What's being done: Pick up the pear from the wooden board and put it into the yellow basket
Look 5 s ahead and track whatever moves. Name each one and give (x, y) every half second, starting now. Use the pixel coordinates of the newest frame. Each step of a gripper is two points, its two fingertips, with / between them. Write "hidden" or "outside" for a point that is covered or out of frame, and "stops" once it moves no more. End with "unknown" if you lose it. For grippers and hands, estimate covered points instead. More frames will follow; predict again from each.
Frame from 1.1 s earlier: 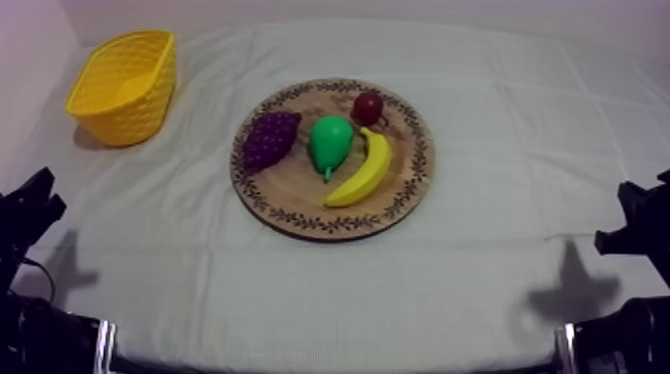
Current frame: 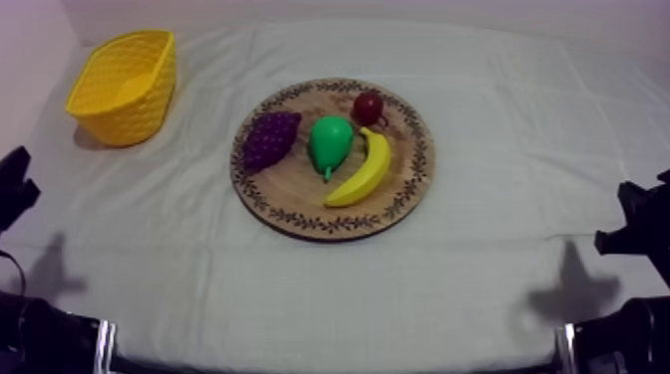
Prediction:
green toy pear: (331, 144) (331, 144) (331, 144) (331, 144) (331, 144) (331, 144) (331, 144) (331, 144) (325, 132) (271, 76) (168, 9)
robot's left gripper: (28, 157)/(28, 157) outside outside outside (281, 60)/(290, 61) (273, 81)/(350, 94) (296, 115)/(364, 131) (301, 140)/(362, 157) (308, 140)/(350, 151) (269, 60)/(319, 66) outside

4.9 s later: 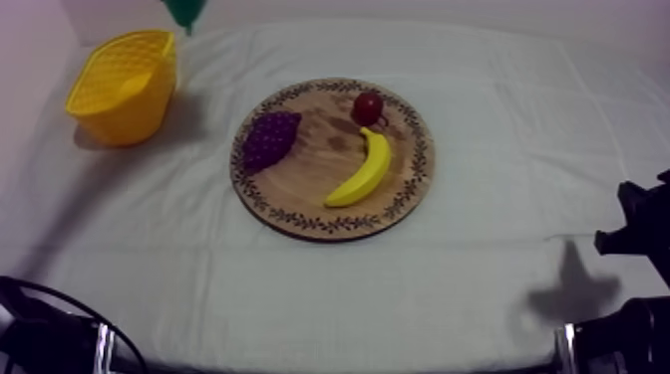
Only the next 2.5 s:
green toy pear: (183, 1) (108, 41) (114, 86) (146, 79) stops
robot's left gripper: outside (99, 42)/(139, 38) (85, 69)/(137, 62) (43, 40)/(84, 31) (14, 41)/(22, 38) (5, 107)/(5, 107)

